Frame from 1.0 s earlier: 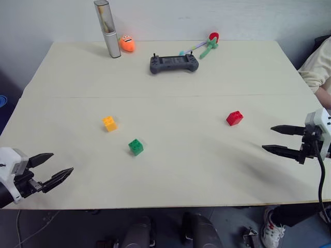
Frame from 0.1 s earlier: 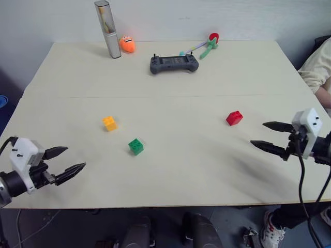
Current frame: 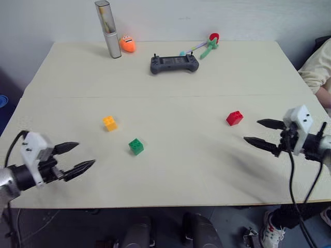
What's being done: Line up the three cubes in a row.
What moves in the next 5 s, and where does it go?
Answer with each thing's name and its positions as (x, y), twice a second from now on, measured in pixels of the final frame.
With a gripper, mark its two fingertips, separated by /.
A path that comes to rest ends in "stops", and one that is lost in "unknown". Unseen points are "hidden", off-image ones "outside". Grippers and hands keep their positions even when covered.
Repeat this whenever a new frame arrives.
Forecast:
red cube: (234, 118) (234, 118) (232, 119) (218, 136) (206, 159) (201, 168) (202, 168) stops
green cube: (136, 147) (136, 147) (136, 147) (136, 147) (136, 147) (137, 146) (138, 146) (139, 145) (145, 148) (160, 160) (168, 165)
left gripper: (80, 143)/(96, 160) (131, 127)/(139, 151) (141, 123)/(147, 148) (142, 131)/(146, 157) (145, 143)/(145, 170) (142, 144)/(143, 169) (141, 141)/(145, 160) (141, 139)/(147, 151) (146, 142)/(152, 151) (163, 155)/(166, 167) (173, 160)/(173, 172)
right gripper: (257, 121)/(243, 137) (240, 113)/(226, 122) (232, 113)/(222, 119) (216, 129)/(210, 140) (199, 151)/(199, 168) (194, 153)/(197, 178) (200, 147)/(203, 174) (206, 141)/(209, 170) (210, 141)/(212, 172) (211, 150)/(214, 181) (211, 156)/(213, 188)

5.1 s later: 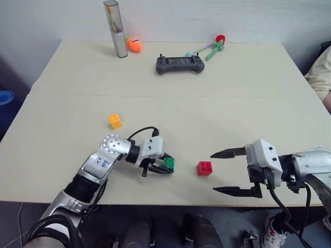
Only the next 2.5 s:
yellow cube: (114, 121) (114, 121) (114, 121) (114, 121) (114, 125) (122, 140)
left gripper: (173, 159)/(174, 172) (146, 146)/(151, 161) (112, 130)/(123, 146) (101, 115)/(113, 131) (115, 117)/(122, 129) (124, 135)/(127, 147)
right gripper: (210, 157)/(213, 189) (208, 148)/(209, 179) (205, 138)/(206, 168) (205, 132)/(204, 161) (209, 133)/(205, 162) (209, 139)/(207, 168)

